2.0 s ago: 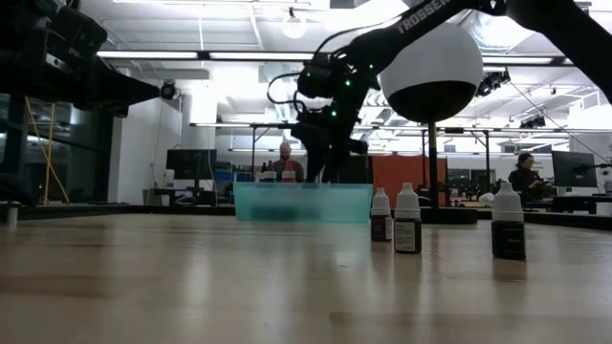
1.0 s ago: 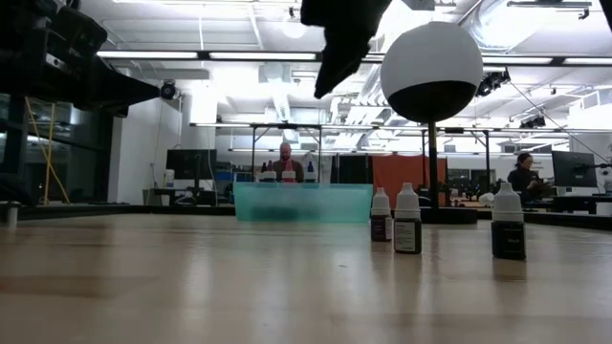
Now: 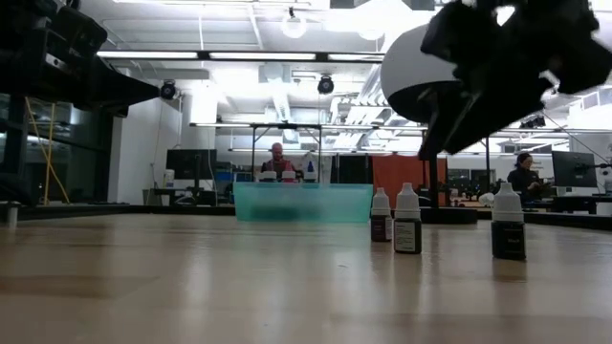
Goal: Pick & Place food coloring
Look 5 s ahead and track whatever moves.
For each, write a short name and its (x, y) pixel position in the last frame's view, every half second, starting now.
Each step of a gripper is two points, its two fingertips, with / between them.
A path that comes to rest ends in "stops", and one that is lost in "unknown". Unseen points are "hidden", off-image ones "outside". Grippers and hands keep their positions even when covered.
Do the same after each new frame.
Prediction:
purple food coloring bottle: (382, 215) (382, 215) (382, 215) (382, 215) (382, 215) (382, 215) (381, 215) (381, 215) (390, 176) (390, 141) (345, 139)
robot's right gripper: (444, 149)/(421, 155) (444, 191)/(416, 191) (415, 204)/(391, 203) (390, 190)/(370, 189) (386, 207)/(366, 205) (382, 212)/(364, 211) (379, 212)/(368, 211) (376, 211)/(369, 210) (383, 175)/(377, 177) (390, 135)/(385, 138) (333, 122)/(335, 124)

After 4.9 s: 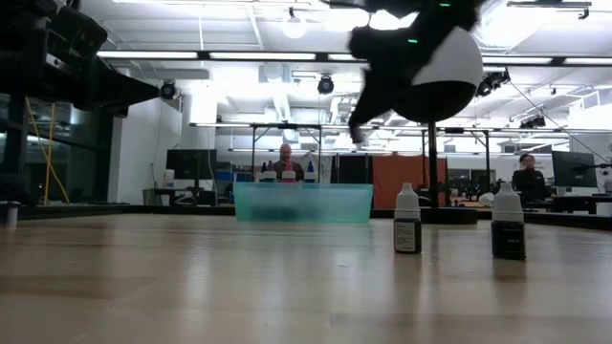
purple food coloring bottle: (359, 134) (292, 158) (315, 184) (313, 201) (308, 204) (302, 204) (300, 204) (297, 205) stops
robot's right gripper: (350, 125)/(352, 127) (289, 148)/(293, 149) (306, 174)/(311, 175) (312, 193)/(317, 194) (306, 196)/(311, 197) (306, 202)/(311, 202) (304, 202)/(312, 203) (299, 199)/(313, 201) (293, 172)/(306, 177) (283, 120)/(294, 131) (369, 38)/(359, 59)

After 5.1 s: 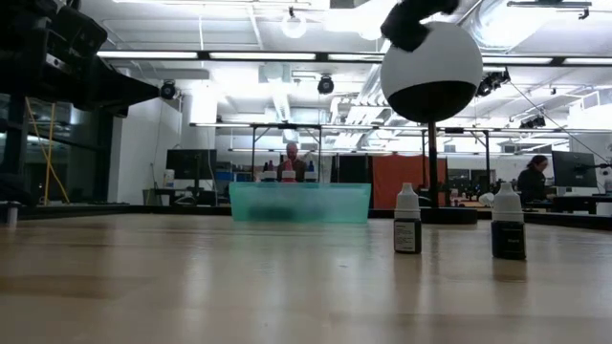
black food coloring bottle: (508, 222) (508, 222) (508, 222) (508, 222) (508, 222) (508, 222) (509, 222) (509, 223) (509, 223) (501, 205) (462, 118)
robot's right gripper: (403, 23)/(386, 45) (547, 22)/(498, 43) (569, 58)/(511, 86) (540, 153)/(486, 168) (526, 173)/(479, 182) (531, 185)/(484, 190) (550, 206)/(497, 210) (540, 204)/(490, 207) (522, 205)/(496, 206) (515, 206)/(503, 206) (505, 165)/(497, 168)

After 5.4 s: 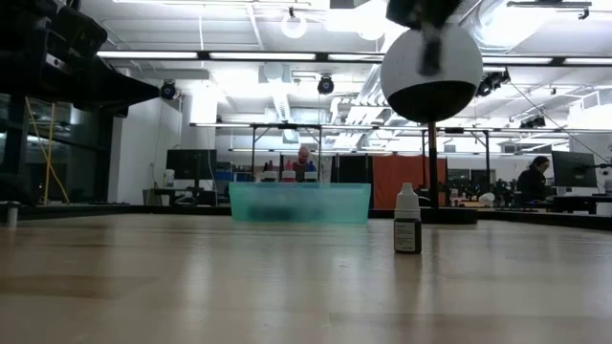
black food coloring bottle: (430, 49) (380, 91) (330, 132) (317, 170) (327, 187) (332, 201) (336, 205) (336, 205) hidden hidden hidden
robot's right gripper: (443, 38)/(438, 44) (342, 37)/(341, 39) (319, 109)/(320, 110) (315, 164)/(318, 164) (325, 178)/(328, 177) (329, 196)/(331, 195) (333, 197)/(336, 197) (333, 197)/(337, 197) (327, 191)/(335, 191) (321, 152)/(328, 154) (351, 104)/(345, 113)

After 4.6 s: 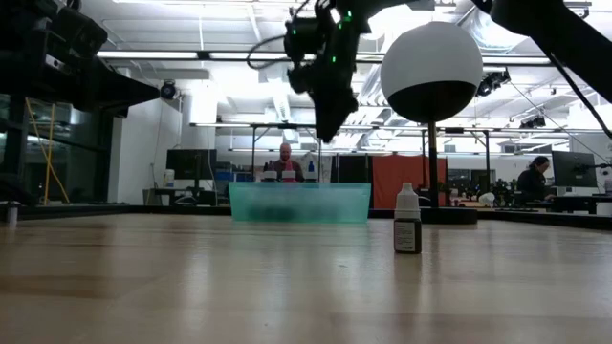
white-labeled food coloring bottle: (407, 219) (407, 219) (407, 219) (407, 219) (407, 219) (407, 219) (407, 219) (407, 219) (404, 208) (388, 163) (365, 164)
robot's right gripper: (321, 141)/(326, 145) (365, 97)/(356, 106) (447, 111)/(420, 115) (471, 140)/(434, 141) (447, 185)/(403, 182) (430, 205)/(389, 200) (428, 205)/(387, 200) (421, 203)/(393, 200) (413, 201)/(404, 200) (385, 125)/(378, 126) (303, 47)/(301, 49)

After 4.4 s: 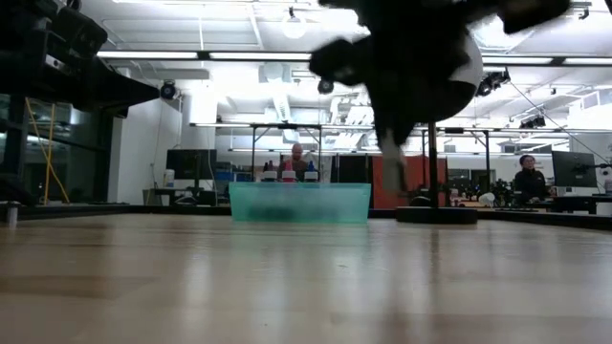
white-labeled food coloring bottle: (393, 162) (370, 164) (347, 166) (324, 167) (325, 181) (325, 194) (321, 204) (313, 210) (306, 217) stops
robot's right gripper: (401, 153)/(393, 154) (314, 48)/(311, 51) (307, 84)/(306, 85) (326, 147)/(326, 147) (323, 177)/(325, 176) (327, 190)/(329, 190) (324, 191)/(327, 191) (322, 191)/(327, 191) (313, 166)/(319, 170) (302, 59)/(299, 73) (378, 29)/(374, 33)

